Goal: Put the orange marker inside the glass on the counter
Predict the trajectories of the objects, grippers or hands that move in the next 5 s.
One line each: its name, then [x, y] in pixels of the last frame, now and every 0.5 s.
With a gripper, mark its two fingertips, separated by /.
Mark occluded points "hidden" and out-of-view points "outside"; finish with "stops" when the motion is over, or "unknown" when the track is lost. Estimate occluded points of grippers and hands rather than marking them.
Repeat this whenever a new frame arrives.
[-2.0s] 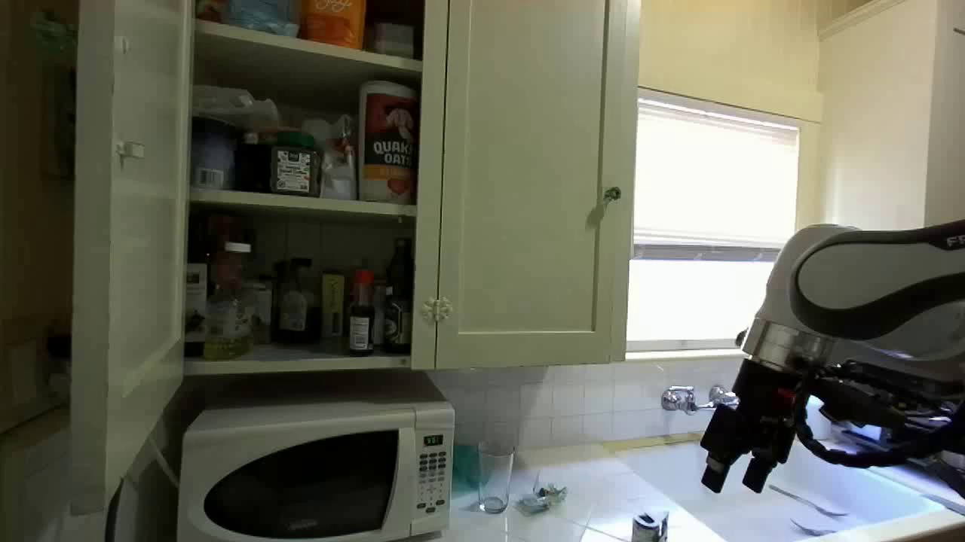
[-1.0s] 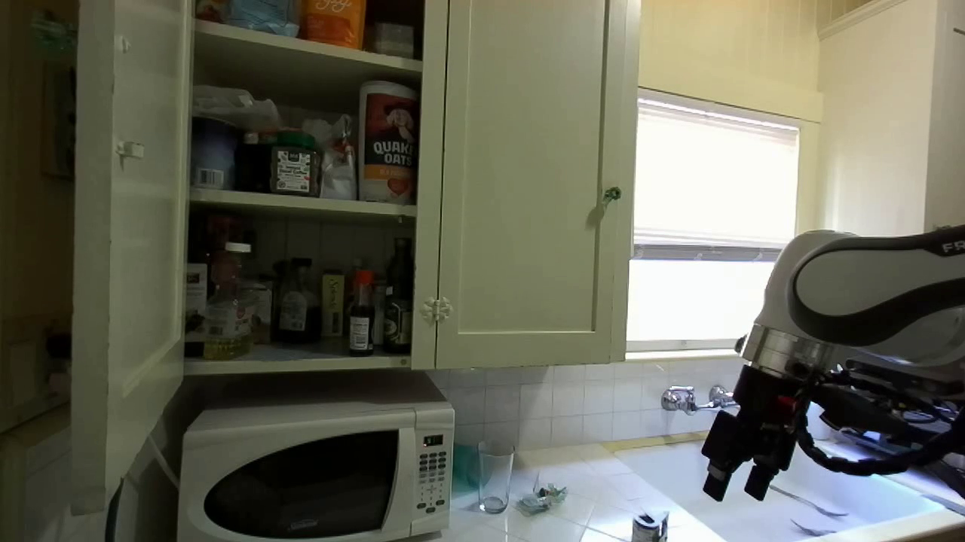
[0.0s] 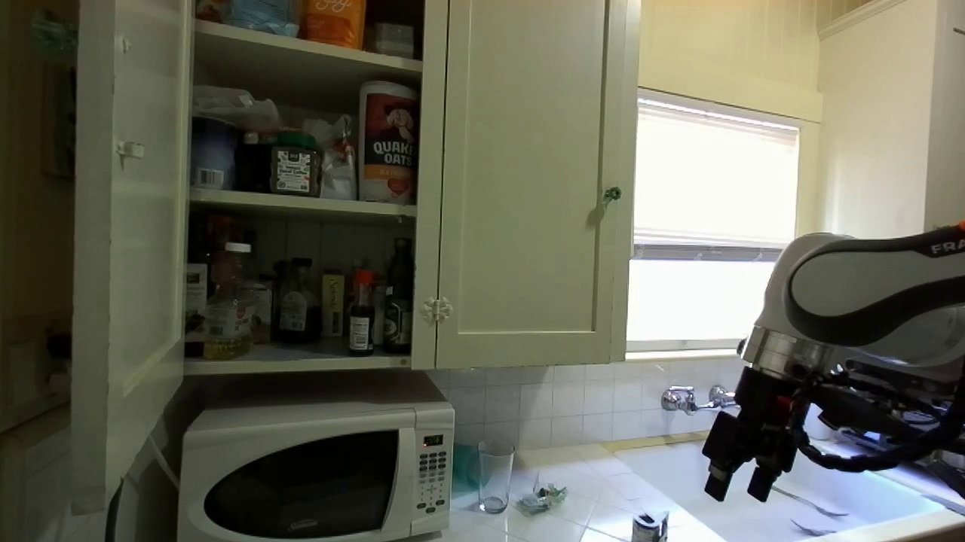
gripper: [755, 499]/[716, 499] outside outside outside outside outside outside outside outside outside outside

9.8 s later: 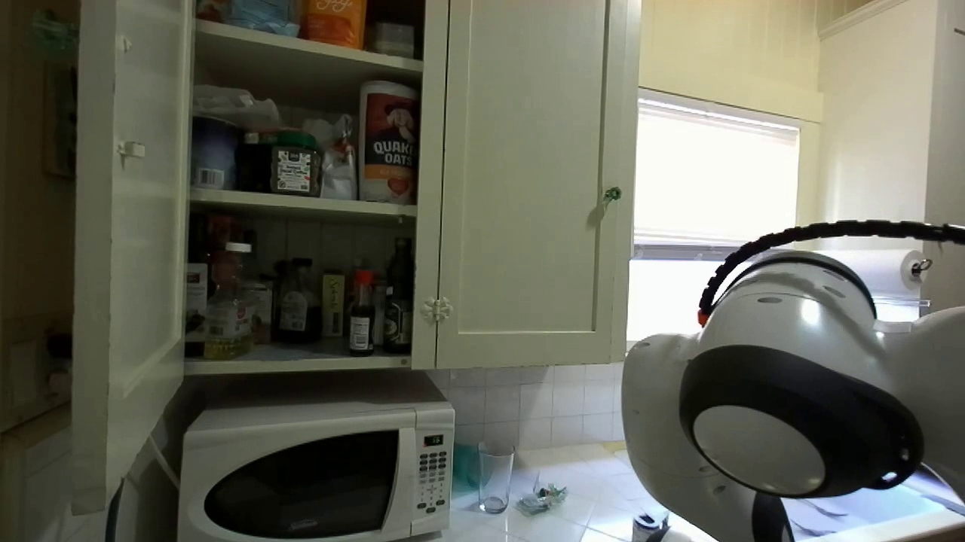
gripper: outside outside outside outside outside outside outside outside outside [651, 538]/outside [626, 478]/[624, 482]

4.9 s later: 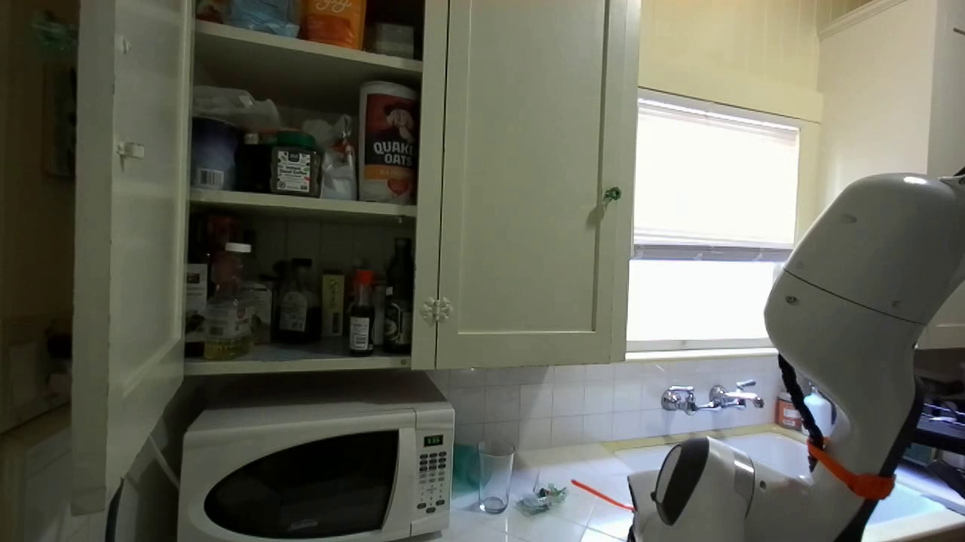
orange spoon-shaped marker: [617, 503] [588, 458] [559, 417] [529, 406] [511, 390] [490, 387] [515, 425] [514, 419] [501, 408] [487, 407] [486, 412]
gripper: [639, 513]/[637, 518] [596, 417]/[594, 420] [574, 420]/[572, 423] [542, 415]/[540, 418] [515, 389]/[513, 392] [494, 397]/[491, 400] [534, 446]/[531, 448] [521, 426]/[518, 429] [511, 421]/[508, 422] [492, 417]/[489, 419] [493, 426]/[491, 428]

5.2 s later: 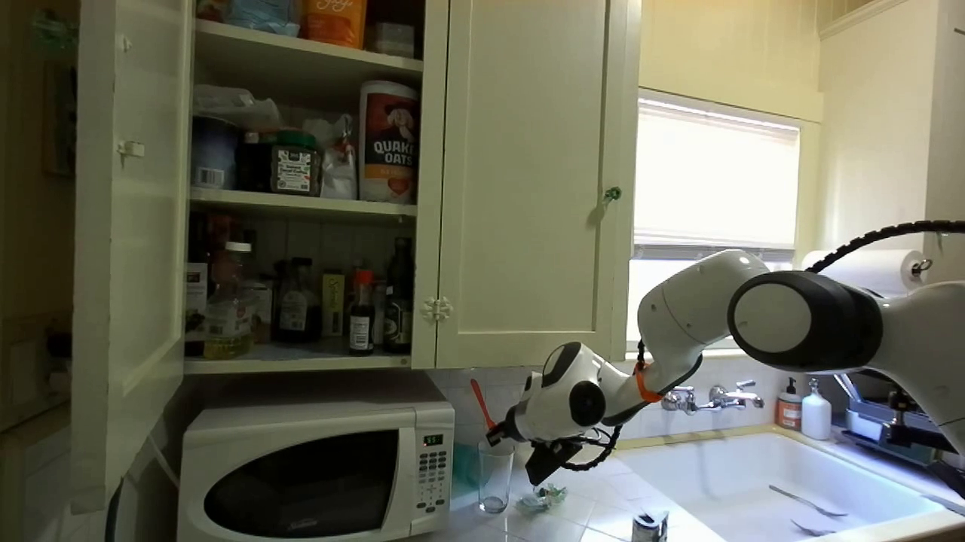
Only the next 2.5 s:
orange spoon-shaped marker: [488, 416] [491, 445] [493, 471] stops
gripper: [497, 432]/[494, 433] [502, 438]/[486, 450] [513, 430]/[486, 449] [512, 421]/[485, 438] [524, 461]/[496, 485] [468, 490]/[442, 540]

